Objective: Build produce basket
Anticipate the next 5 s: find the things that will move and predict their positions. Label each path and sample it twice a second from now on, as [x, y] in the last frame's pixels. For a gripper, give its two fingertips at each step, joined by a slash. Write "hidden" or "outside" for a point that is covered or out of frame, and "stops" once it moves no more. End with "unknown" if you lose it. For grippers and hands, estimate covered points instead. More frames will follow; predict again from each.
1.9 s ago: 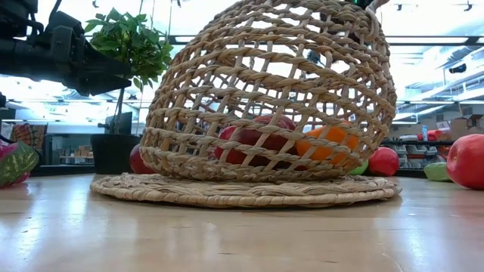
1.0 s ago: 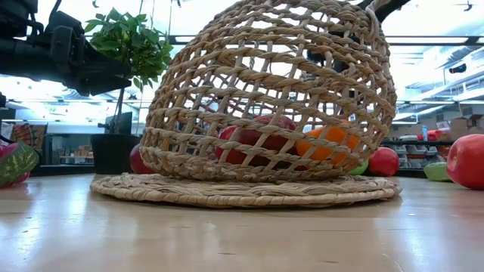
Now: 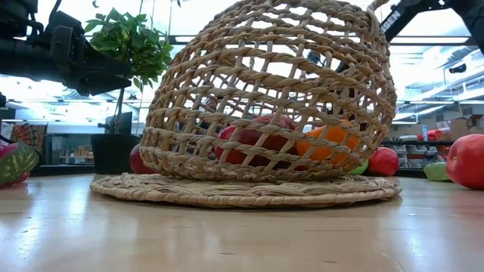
green mango: [352, 161] [356, 161] [356, 160] [343, 115] [328, 59] [316, 9] hidden hidden hidden hidden hidden
robot's right gripper: [331, 154]/[354, 154] [338, 167]/[363, 167] [337, 169]/[360, 168] [313, 140]/[337, 149] [300, 66]/[316, 86] outside outside outside outside outside outside

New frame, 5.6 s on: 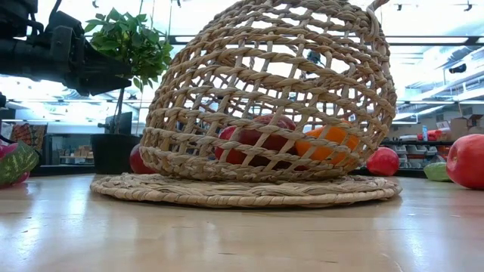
green mango: hidden [334, 7] [324, 9] [316, 3] hidden hidden [274, 7] hidden hidden hidden hidden
robot's right gripper: outside outside/[308, 10] [327, 4]/outside outside outside outside/[259, 21] outside/[262, 31] outside outside outside outside/[290, 22]

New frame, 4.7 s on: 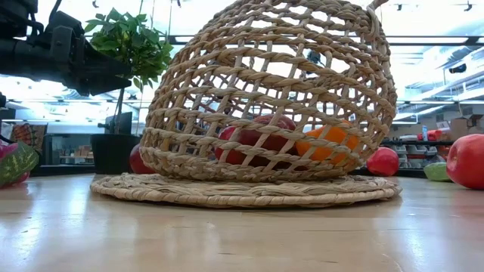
green mango: hidden [300, 15] [297, 41] [291, 87] [280, 117] [269, 130] stops
red and yellow mango: [265, 141] [265, 141] [265, 141] [263, 140] [242, 137] [213, 134] [210, 136] stops
robot's right gripper: outside outside/[288, 25] [280, 20]/[274, 44] [276, 80]/[269, 96] [276, 95]/[267, 114] [297, 27]/[291, 58] [390, 5]/[380, 39] [445, 80]/[436, 102] [459, 121]/[456, 139] [470, 151]/[466, 159] [476, 158]/[473, 164]

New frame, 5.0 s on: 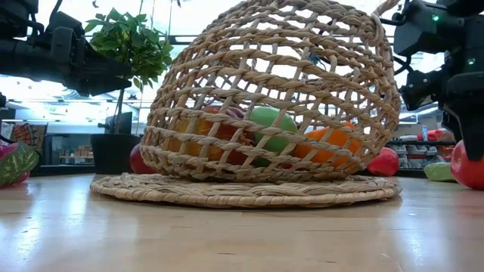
red apple: [480, 162] [455, 130] [408, 55] hidden hidden hidden [290, 0] [287, 3] [286, 2] [278, 32] [278, 61]
robot's right gripper: [476, 158]/[473, 164] [446, 134]/[449, 147] [390, 42]/[392, 71] outside outside outside outside outside/[290, 19] outside/[287, 16] [265, 10]/[282, 49] [267, 46]/[280, 80]

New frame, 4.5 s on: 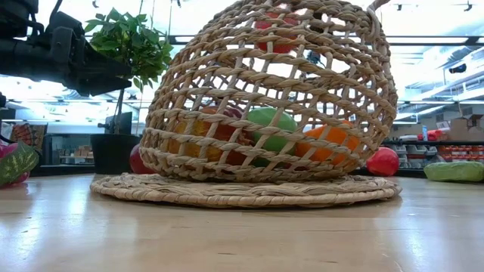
red apple: [278, 32] [278, 61] [281, 54] [275, 47] [270, 97] hidden hidden hidden hidden hidden hidden
robot's right gripper: [265, 10]/[282, 49] [267, 46]/[280, 80] [281, 37]/[280, 55] [280, 33]/[265, 36] [280, 85]/[265, 87] [285, 126]/[269, 123] [288, 47]/[278, 59] outside/[312, 7] [307, 39]/[317, 51] [327, 91]/[345, 98] [358, 107]/[382, 109]

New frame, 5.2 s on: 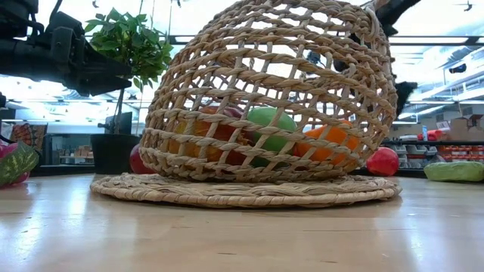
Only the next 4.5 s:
pale green gourd: [456, 172] [456, 172] [449, 172] [441, 172] [433, 172] [371, 133] hidden hidden hidden hidden
robot's right gripper: [370, 119]/[396, 121] [416, 144]/[445, 141] [431, 165]/[460, 159] [428, 170]/[454, 167] [420, 169]/[436, 170] [354, 116]/[364, 127] [330, 29]/[330, 46] outside outside outside

